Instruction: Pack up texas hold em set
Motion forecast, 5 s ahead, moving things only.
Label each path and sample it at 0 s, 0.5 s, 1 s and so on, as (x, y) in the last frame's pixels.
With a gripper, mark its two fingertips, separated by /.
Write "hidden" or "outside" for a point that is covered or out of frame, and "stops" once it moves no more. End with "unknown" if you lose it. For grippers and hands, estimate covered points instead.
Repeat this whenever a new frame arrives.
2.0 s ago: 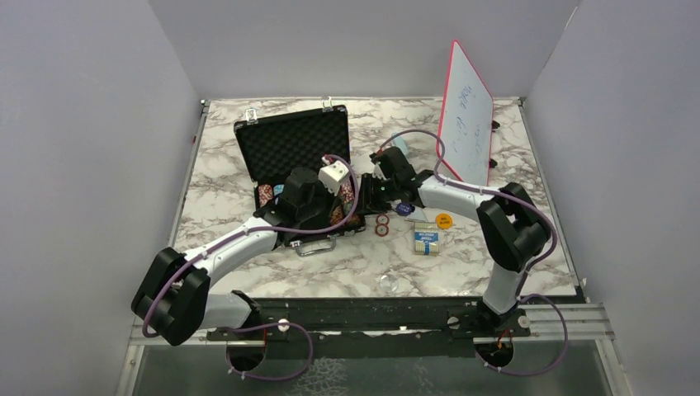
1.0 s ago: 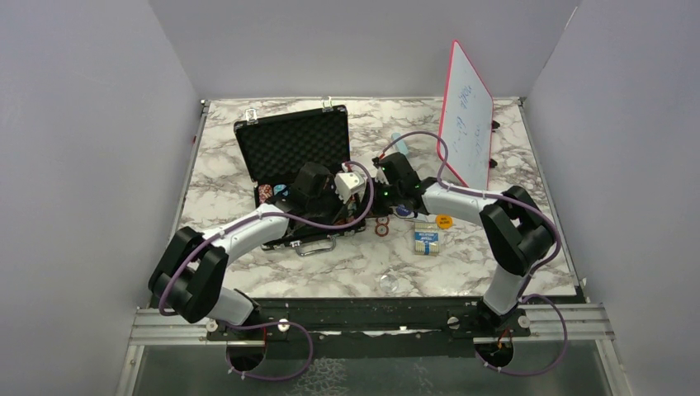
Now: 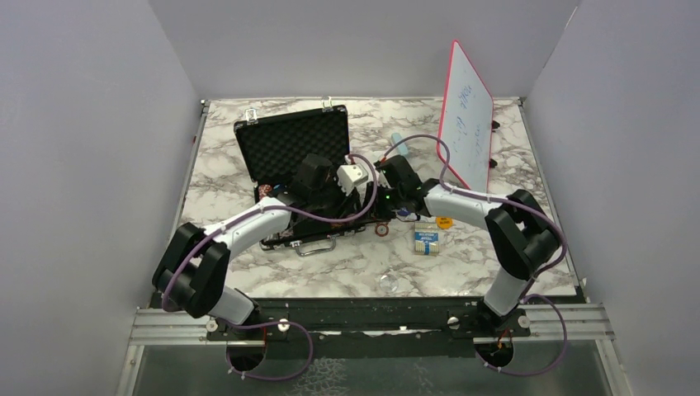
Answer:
robot's left gripper: (347, 199)/(354, 209) (323, 179)/(342, 188) (313, 191)/(336, 196) (312, 193)/(335, 197) (313, 194)/(336, 196) (323, 206)/(348, 205) (357, 237)/(368, 237) (366, 232)/(373, 231) (372, 228)/(372, 228) (372, 210)/(372, 210) (355, 219)/(355, 219)
robot's right gripper: (358, 220)/(364, 221) (374, 214)/(388, 214) (377, 237)/(399, 231) (378, 230)/(392, 227) (376, 227)/(388, 225) (376, 225)/(386, 224) (374, 226)/(384, 226) (369, 224)/(378, 227) (367, 223)/(381, 228) (387, 221)/(406, 227) (391, 223)/(409, 227)

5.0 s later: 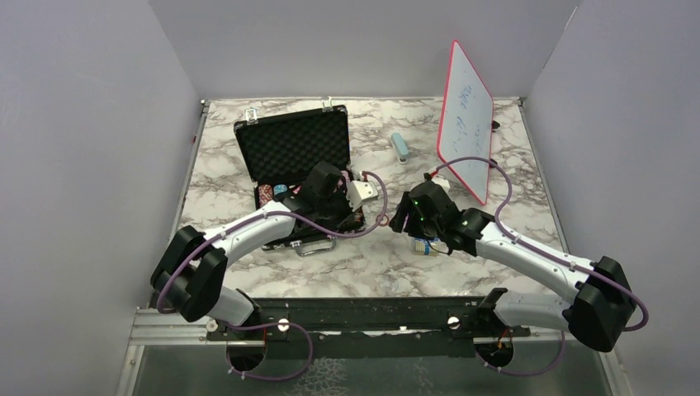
red poker chip: (382, 220) (382, 220) (382, 220) hidden hidden (382, 220) (383, 220) (384, 220) (372, 218) (364, 217) hidden
robot's left gripper: (355, 219)/(355, 219) (355, 223)/(355, 223) (350, 215)/(353, 221) (318, 180)/(330, 189) (301, 167)/(317, 173) (300, 168)/(317, 174) (298, 167)/(320, 174) (300, 173)/(330, 175) (348, 225)/(364, 224) (359, 222)/(365, 221) (359, 219)/(359, 219)
robot's right gripper: (391, 223)/(410, 227) (390, 222)/(408, 226) (386, 224)/(405, 227) (375, 220)/(394, 219) (376, 226)/(394, 224) (375, 221)/(391, 219) (378, 218)/(388, 217) (380, 216)/(390, 215) (367, 214)/(377, 216) (358, 217)/(368, 220) (357, 213)/(372, 218)

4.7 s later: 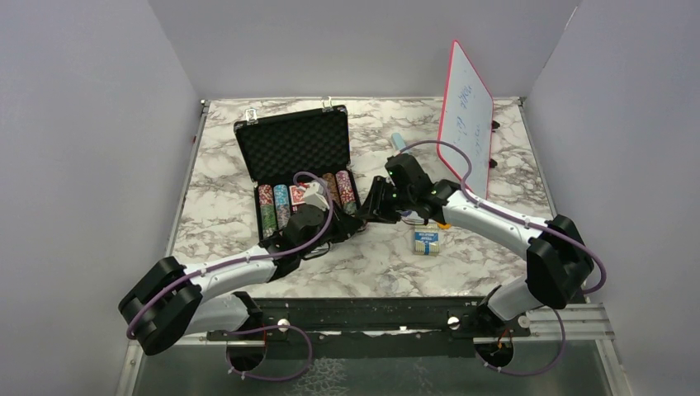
blue and cream card box: (427, 240) (427, 240) (427, 240) (427, 240) (427, 240) (427, 240) (427, 240) (423, 237) (393, 210) (369, 198) (363, 203)
robot's left gripper: (361, 220)/(361, 220) (361, 212)/(361, 212) (365, 217)/(365, 217) (355, 221)/(355, 221) (346, 213)/(353, 225) (335, 182)/(349, 192) (332, 197)/(353, 204) (324, 196)/(349, 202) (329, 183)/(353, 184) (355, 196)/(365, 192) (361, 199)/(364, 198)
robot's right gripper: (357, 216)/(367, 219) (367, 205)/(385, 210) (393, 227)/(410, 233) (392, 227)/(410, 233) (390, 228)/(408, 233) (407, 216)/(434, 225) (413, 233)/(444, 242) (412, 240)/(433, 243) (385, 217)/(402, 212) (368, 213)/(377, 196) (366, 221)/(375, 203)

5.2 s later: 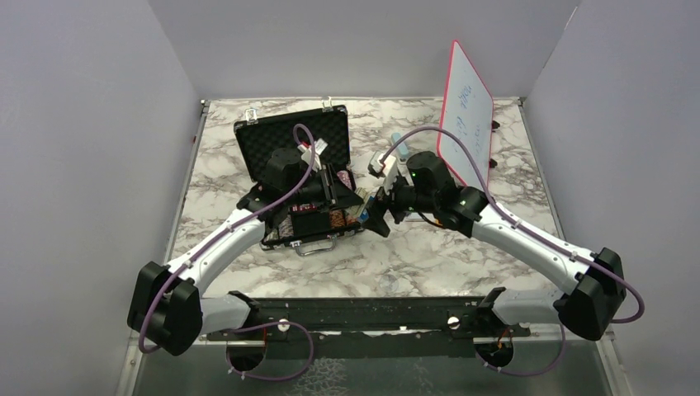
blue and cream card box: (361, 205) (329, 205) (311, 215) (313, 218) stops
robot's left gripper: (360, 201)/(362, 200) (314, 194)/(318, 192) (306, 209)/(310, 207) (310, 211)/(314, 209) (298, 218)/(315, 211) (287, 213)/(301, 209) (299, 217)/(300, 217) (297, 218)/(306, 216) (297, 198)/(310, 195) (298, 205)/(311, 202) (299, 206)/(313, 203)
robot's right gripper: (362, 223)/(377, 196) (363, 210)/(384, 189) (361, 213)/(382, 196) (362, 211)/(384, 195) (363, 210)/(385, 194) (363, 209)/(385, 194) (363, 209)/(386, 194) (369, 205)/(394, 192) (392, 205)/(423, 203) (401, 217)/(431, 211) (400, 217)/(428, 212)

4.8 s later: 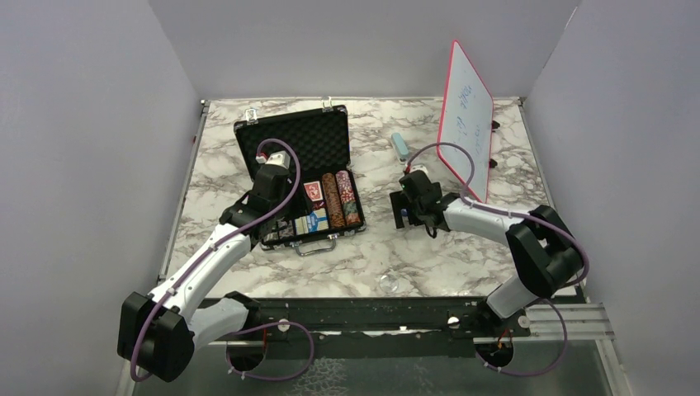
robot's right gripper: (401, 218)/(430, 212) (395, 224)/(420, 218) (396, 219)/(419, 216) (400, 218)/(418, 217) (401, 221)/(424, 219) (396, 218)/(424, 214) (393, 216)/(420, 209) (394, 215)/(417, 208) (395, 217)/(418, 210) (396, 216)/(414, 211) (374, 221)/(392, 215)

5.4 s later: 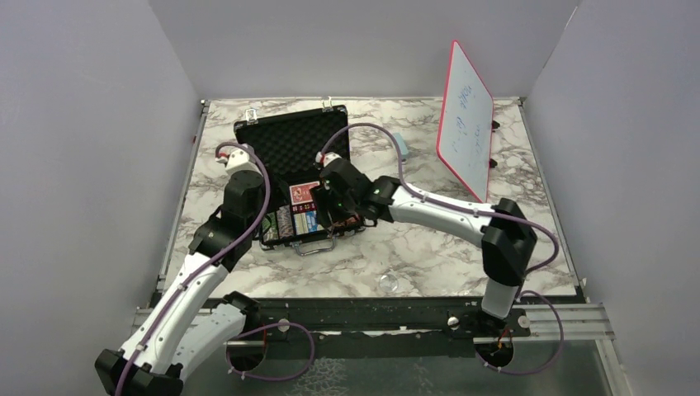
robot's left gripper: (271, 188)/(286, 184) (264, 191)/(279, 186) (265, 193)/(279, 187) (265, 193)/(279, 188) (267, 194)/(282, 189) (269, 196)/(283, 190) (270, 197)/(284, 191) (265, 193)/(280, 187) (247, 191)/(264, 185) stops
robot's right gripper: (320, 218)/(337, 210) (304, 216)/(323, 211) (300, 223)/(325, 215) (337, 226)/(363, 217) (382, 275)/(408, 266) (381, 284)/(403, 276) (385, 285)/(399, 280) (340, 233)/(355, 228) (301, 190)/(315, 186) (296, 195)/(314, 188) (305, 190)/(328, 180)

